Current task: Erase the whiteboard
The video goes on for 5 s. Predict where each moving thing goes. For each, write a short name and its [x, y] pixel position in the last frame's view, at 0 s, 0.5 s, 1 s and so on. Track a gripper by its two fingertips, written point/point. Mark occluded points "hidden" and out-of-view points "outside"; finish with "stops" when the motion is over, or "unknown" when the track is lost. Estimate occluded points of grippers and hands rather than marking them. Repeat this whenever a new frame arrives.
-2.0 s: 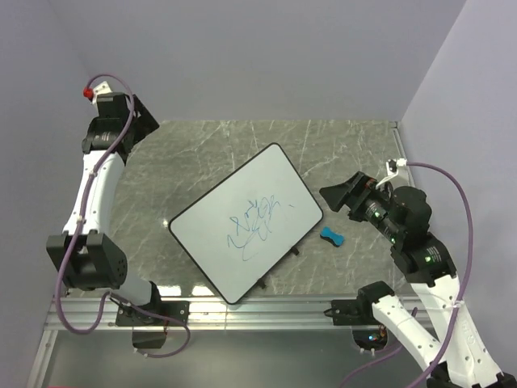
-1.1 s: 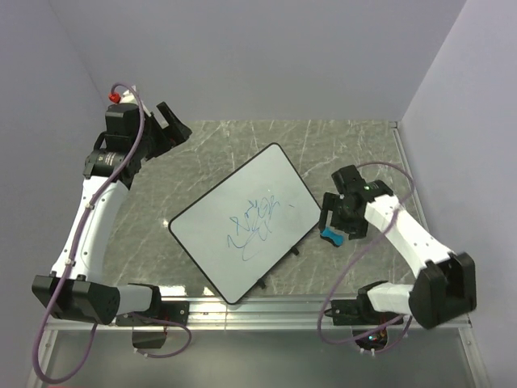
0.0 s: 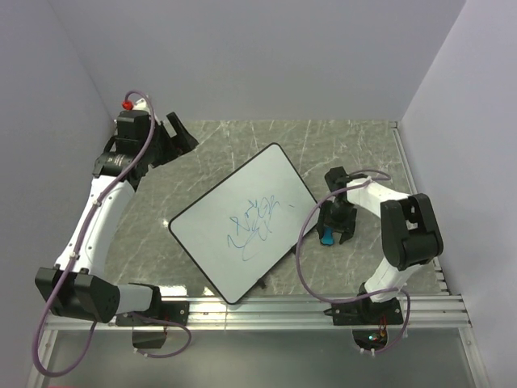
black-framed whiteboard: [247, 223] [247, 223] [247, 223] [247, 223] [251, 222] [261, 218] [260, 219] [259, 221] stops
blue bone-shaped eraser: [328, 234] [336, 235] [342, 215] [348, 203] [344, 205] [326, 197] [279, 209] [245, 221] [258, 227] stops
robot's left gripper: [173, 153]/[197, 141] [187, 155]/[212, 145] [205, 152]/[226, 148] [236, 174]/[240, 173] [246, 174]/[246, 174] [260, 168]/[261, 168] [255, 171]/[255, 171] [253, 172]/[253, 172] stops
robot's right gripper: [322, 237]/[340, 242] [333, 239]/[341, 241] [336, 209]/[343, 213] [344, 200]/[352, 204] [341, 208]/[349, 211] [319, 197]/[327, 200] [264, 210]/[271, 210] [240, 224]/[246, 223] [254, 229]/[261, 228] [252, 221]/[266, 219] [251, 218]/[264, 217]

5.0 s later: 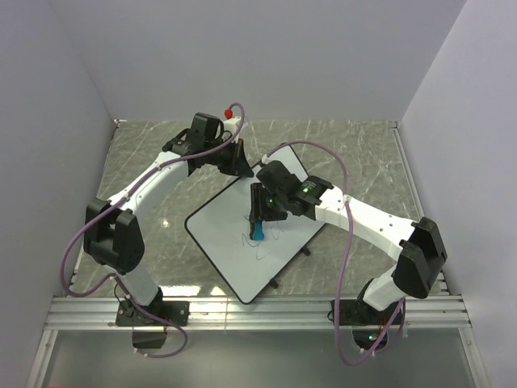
blue bone-shaped eraser: [257, 228] [257, 229] [253, 227] [240, 217] [246, 226] [243, 249] [249, 248] [248, 246] [231, 233] [242, 245] [261, 263]
robot's right gripper: [251, 219]/[264, 218] [254, 224]/[264, 224] [254, 227]/[259, 226] [239, 212]/[243, 211] [247, 223]/[251, 223] [245, 246]/[248, 245] [239, 246]/[242, 245] [256, 243]/[257, 243] [228, 223]/[228, 223] [248, 243]/[248, 243] [264, 255]/[264, 255]

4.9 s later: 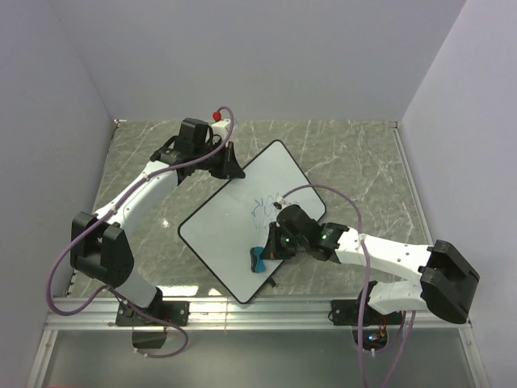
blue bone-shaped eraser: [258, 260] [272, 272] [286, 284] [291, 289] [291, 289] [291, 289] [290, 288] [264, 256] [250, 215] [262, 217] [246, 229]
robot's right gripper: [263, 255]/[263, 255] [289, 245]/[289, 245] [280, 221]/[294, 225] [288, 267]/[300, 267] [286, 286]/[300, 284] [281, 289]/[296, 285] [285, 291]/[291, 289] [263, 258]/[270, 256] [242, 211]/[249, 210] [270, 219]/[276, 219] [236, 230]/[242, 229]

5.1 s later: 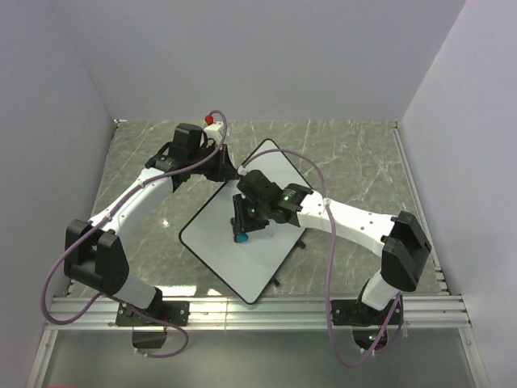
blue bone-shaped eraser: [240, 230] [263, 218] [254, 235] [270, 239] [282, 242] [266, 262] [278, 235] [276, 210] [256, 188] [274, 201] [276, 199]
robot's right gripper: [236, 229]/[242, 228] [260, 219]/[266, 220] [250, 236]/[256, 235] [266, 239]/[271, 240] [280, 239]/[286, 241] [259, 263]/[265, 262] [269, 236]/[275, 237] [272, 217]/[277, 218] [251, 188]/[256, 190] [272, 202]/[276, 205] [277, 209]/[282, 211]

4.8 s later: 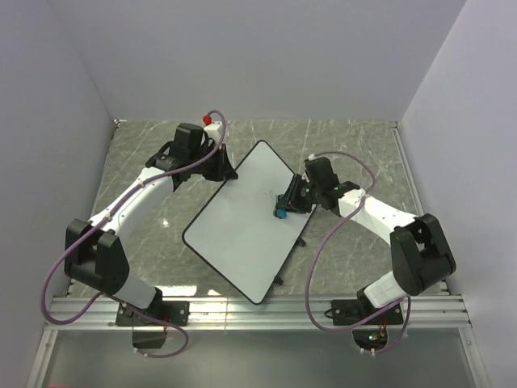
blue bone-shaped eraser: [281, 207] [264, 180] [273, 194] [282, 207] [283, 191] [293, 215] [296, 172] [296, 195] [291, 183] [294, 193] [275, 203]
robot's right gripper: [277, 207]/[282, 209] [261, 179]/[265, 181] [271, 198]/[276, 200] [279, 212]/[285, 214] [275, 174]/[280, 177] [289, 215]/[294, 218] [292, 169]/[296, 172] [294, 207]/[299, 210] [284, 177]/[288, 180] [291, 194]/[295, 197] [276, 201]/[281, 204]

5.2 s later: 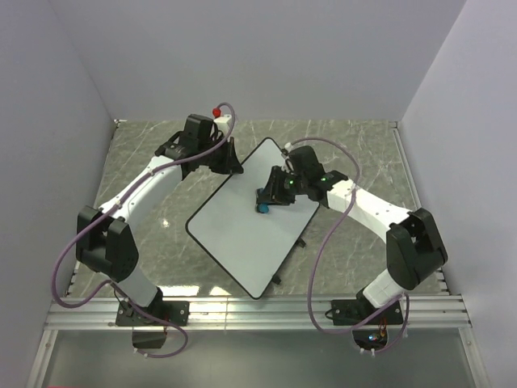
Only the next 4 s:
blue bone-shaped eraser: [263, 201] [278, 216] [318, 210] [332, 219] [332, 229] hidden [332, 231] stops
robot's left gripper: [243, 170]/[243, 170] [243, 170]/[243, 170] [246, 168]/[247, 168] [243, 169]/[247, 170] [236, 167]/[251, 171] [229, 164]/[252, 169] [194, 152]/[223, 152] [164, 175]/[193, 171] [153, 191]/[184, 188]
robot's right gripper: [258, 201]/[263, 203] [271, 218]/[276, 220] [312, 210]/[317, 213] [328, 229]/[346, 241] [319, 225]/[342, 238] [302, 239]/[327, 246] [303, 200]/[326, 205] [329, 214]/[348, 213] [331, 229]/[348, 229]

